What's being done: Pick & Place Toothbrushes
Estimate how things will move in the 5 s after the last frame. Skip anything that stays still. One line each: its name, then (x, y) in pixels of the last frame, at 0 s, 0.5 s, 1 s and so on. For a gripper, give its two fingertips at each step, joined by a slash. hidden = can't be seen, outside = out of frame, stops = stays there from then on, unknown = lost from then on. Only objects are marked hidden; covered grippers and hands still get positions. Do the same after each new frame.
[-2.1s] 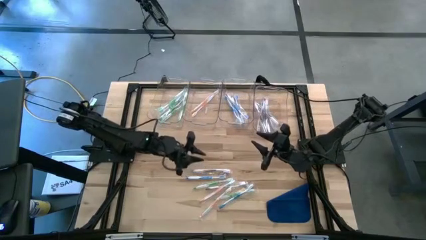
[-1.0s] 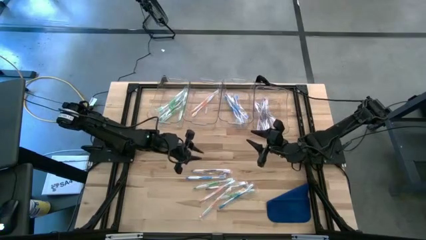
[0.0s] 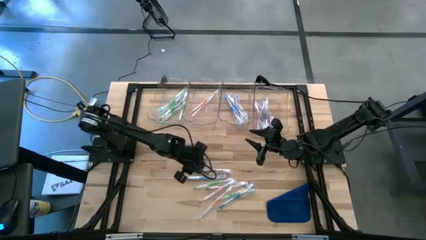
wrapped gray toothbrush: (212, 171) (212, 171) (212, 172) (212, 172) (213, 167) (216, 156) (224, 125) (233, 129) (236, 129) stops
robot's left gripper: (202, 167)/(199, 171) (201, 168)/(199, 173) (201, 170)/(199, 174) (200, 171)/(198, 175) (200, 172)/(200, 174) (205, 156)/(205, 156) (218, 126)/(218, 127) (229, 129)/(229, 129) (233, 132)/(233, 133) stops
robot's right gripper: (246, 138)/(250, 131) (246, 139)/(250, 131) (246, 139)/(250, 131) (246, 139)/(250, 131) (246, 139)/(250, 131) (254, 132)/(258, 124) (257, 135)/(259, 127) (253, 136)/(255, 127) (240, 137)/(242, 127) (234, 135)/(235, 127) (234, 131)/(235, 130)

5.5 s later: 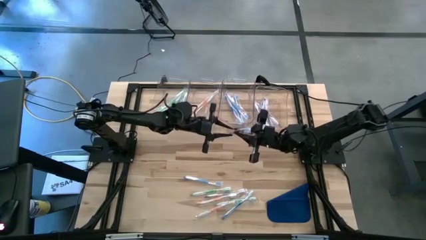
wrapped gray toothbrush: (241, 130) (256, 117) (265, 110) (267, 111) (266, 114) stops
robot's left gripper: (234, 129)/(233, 135) (223, 118)/(222, 126) (219, 119)/(217, 127) (219, 119)/(217, 127) (218, 120)/(216, 128) (218, 121)/(216, 128) (218, 118)/(216, 125) (215, 126)/(213, 133) (205, 134)/(203, 140) (201, 145)/(198, 151) (200, 151)/(197, 157)
robot's right gripper: (234, 131)/(235, 130) (255, 111)/(255, 110) (266, 99)/(266, 99) (271, 105)/(272, 105) (267, 105)/(272, 104) (259, 99)/(264, 97) (254, 103)/(257, 100) (250, 114)/(253, 108) (255, 122)/(256, 117) stops

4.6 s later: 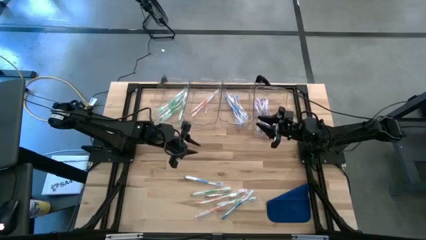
wrapped blue toothbrush: (204, 181) (204, 181) (204, 181) (204, 181) (204, 181) (204, 180) (204, 179) (204, 176) (204, 173) (205, 171) (216, 160)
robot's left gripper: (200, 146)/(198, 152) (199, 153)/(196, 159) (197, 174)/(193, 179) (197, 180)/(193, 185) (196, 181)/(192, 186) (202, 180)/(198, 185) (197, 174)/(194, 179) (196, 172)/(193, 177) (194, 173)/(191, 177) (195, 168)/(195, 169) (213, 152)/(213, 152)
robot's right gripper: (256, 123)/(258, 117) (256, 123)/(258, 117) (256, 123)/(258, 117) (256, 123)/(257, 118) (256, 124)/(257, 118) (256, 124)/(257, 118) (256, 124)/(257, 118) (256, 124)/(257, 118) (256, 124)/(257, 118) (256, 124)/(257, 118) (255, 134)/(255, 128)

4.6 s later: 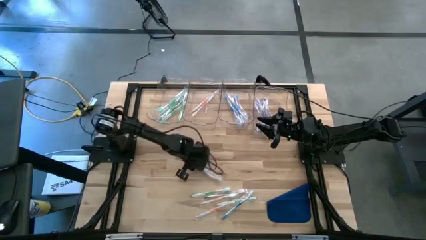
wrapped blue toothbrush: (205, 170) (219, 157) (232, 146) (243, 141) (249, 134) (249, 133) (248, 133) (248, 134) (245, 119) (241, 102) (240, 99)
robot's left gripper: (197, 165)/(197, 166) (217, 150)/(217, 150) (225, 146)/(225, 147) (240, 137)/(240, 138) (242, 132)/(242, 133) (241, 132)/(241, 133) (242, 132)/(241, 135) (243, 129)/(239, 137) (223, 111)/(220, 120) (216, 112)/(214, 121) (217, 114)/(214, 123)
robot's right gripper: (256, 124)/(257, 118) (256, 137)/(255, 131) (257, 144)/(255, 137) (254, 144)/(253, 137) (251, 138)/(250, 131) (249, 134)/(249, 133) (249, 133)/(249, 132) (249, 135)/(248, 135) (245, 122)/(246, 122) (242, 98)/(242, 98) (238, 99)/(239, 99)

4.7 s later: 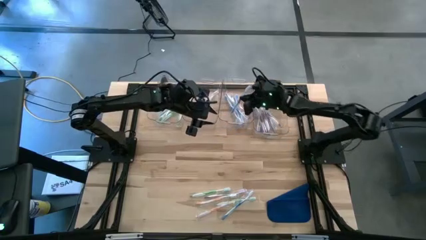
robot's left gripper: (217, 114)/(214, 123) (216, 114)/(213, 123) (215, 115)/(212, 124) (220, 119)/(217, 127) (222, 122)/(219, 131) (222, 122)/(219, 131) (223, 123)/(220, 132) (222, 127)/(218, 136) (219, 124)/(216, 133) (216, 124)/(213, 133) (215, 124)/(212, 133)
robot's right gripper: (240, 98)/(241, 97) (237, 98)/(240, 96) (246, 89)/(250, 85) (259, 101)/(260, 97) (261, 105)/(261, 105) (250, 107)/(250, 107) (249, 102)/(249, 102) (249, 104)/(249, 104) (247, 93)/(247, 93) (240, 96)/(240, 96) (243, 115)/(243, 115)

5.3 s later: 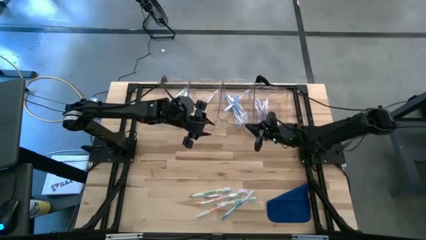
robot's left gripper: (214, 125)/(211, 133) (214, 122)/(211, 130) (215, 122)/(211, 130) (219, 125)/(215, 133) (218, 129)/(214, 137) (204, 153)/(197, 160) (203, 171)/(196, 178) (204, 184)/(198, 191) (206, 186)/(201, 194) (206, 185)/(201, 193) (207, 190)/(202, 197)
robot's right gripper: (245, 125)/(245, 125) (247, 128)/(247, 128) (247, 128)/(247, 127) (246, 133)/(246, 133) stops

